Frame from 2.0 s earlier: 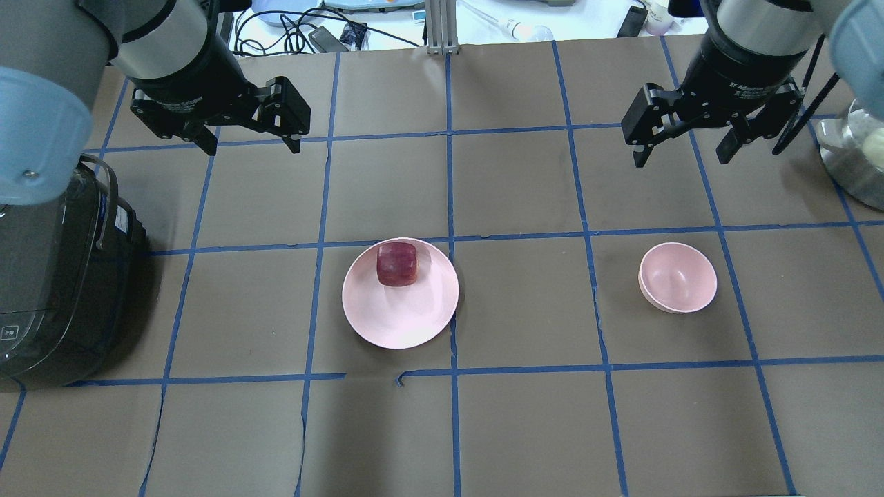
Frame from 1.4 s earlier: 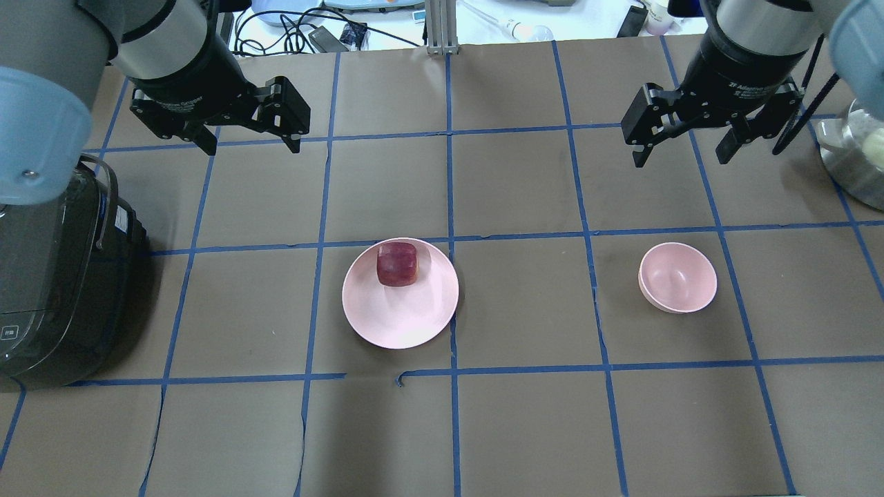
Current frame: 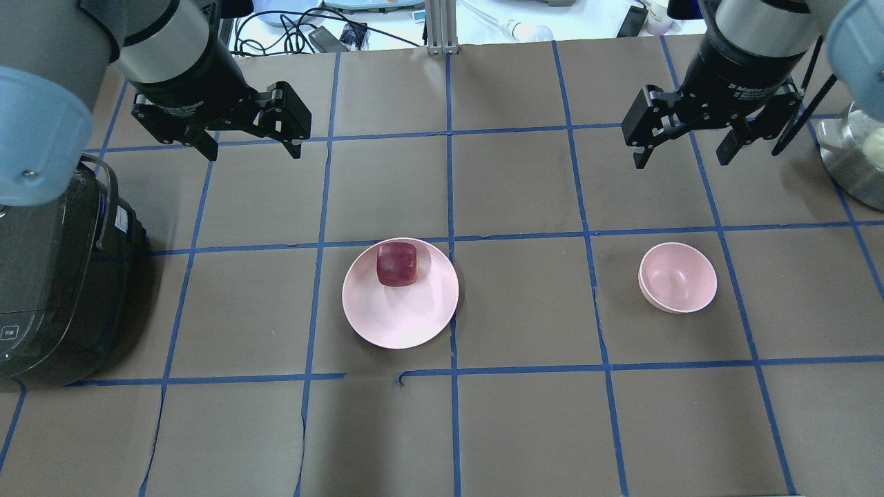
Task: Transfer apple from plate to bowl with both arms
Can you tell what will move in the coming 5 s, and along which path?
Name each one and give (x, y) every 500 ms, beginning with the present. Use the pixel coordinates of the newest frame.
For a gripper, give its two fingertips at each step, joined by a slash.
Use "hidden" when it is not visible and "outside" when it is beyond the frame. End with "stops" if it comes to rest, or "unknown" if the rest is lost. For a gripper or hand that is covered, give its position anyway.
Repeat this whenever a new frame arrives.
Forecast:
dark red apple: (398, 264) (398, 264) (398, 264) (398, 264) (398, 264) (398, 264) (398, 264) (399, 264) (400, 255) (387, 233) (364, 211)
small pink bowl: (677, 277) (677, 277) (677, 277) (677, 277) (677, 277) (677, 277) (677, 277) (677, 277) (680, 279) (674, 269) (610, 256)
robot's left gripper: (219, 154)/(295, 151) (220, 156)/(295, 153) (227, 161)/(301, 158) (238, 164)/(311, 160) (292, 188)/(359, 185) (328, 240)/(386, 232) (363, 258)/(414, 249) (378, 261)/(426, 255) (385, 257)/(422, 254) (372, 232)/(412, 230) (338, 203)/(381, 201)
robot's right gripper: (641, 161)/(717, 159) (640, 161)/(716, 158) (640, 159)/(716, 156) (639, 160)/(715, 157) (657, 173)/(727, 172) (695, 218)/(756, 216) (681, 261)/(735, 258) (680, 273)/(731, 269) (703, 282)/(722, 281) (712, 278)/(715, 278) (645, 256)/(648, 256)

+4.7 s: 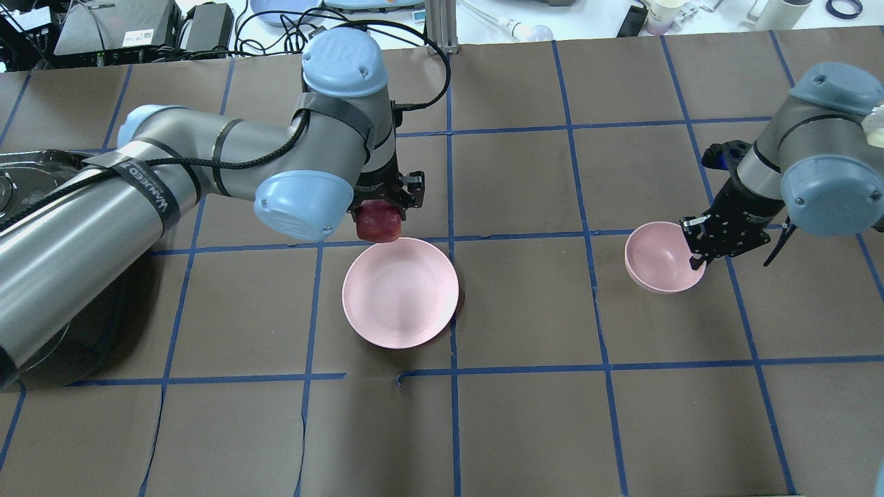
dark red apple: (378, 220) (353, 205) (353, 206) (365, 212) (423, 225) (485, 254) (529, 279) (530, 290) stops
small pink bowl: (664, 257) (569, 256) (539, 271) (524, 286) stops
robot's left gripper: (360, 218)/(401, 216) (331, 199)/(374, 197) (331, 202)/(375, 199) (343, 209)/(386, 204) (401, 225)/(442, 213) (475, 252)/(512, 232) (510, 284)/(546, 265) (509, 294)/(544, 276) (499, 288)/(548, 266) (450, 244)/(509, 227) (333, 197)/(404, 193)
robot's right gripper: (695, 265)/(699, 266) (602, 259)/(605, 260) (557, 281)/(559, 282) (555, 291)/(559, 291) (548, 259)/(581, 262) (596, 223)/(653, 227) (634, 223)/(694, 224) (654, 187)/(717, 188) (672, 117)/(741, 119) (656, 104)/(729, 104) (616, 111)/(690, 111)

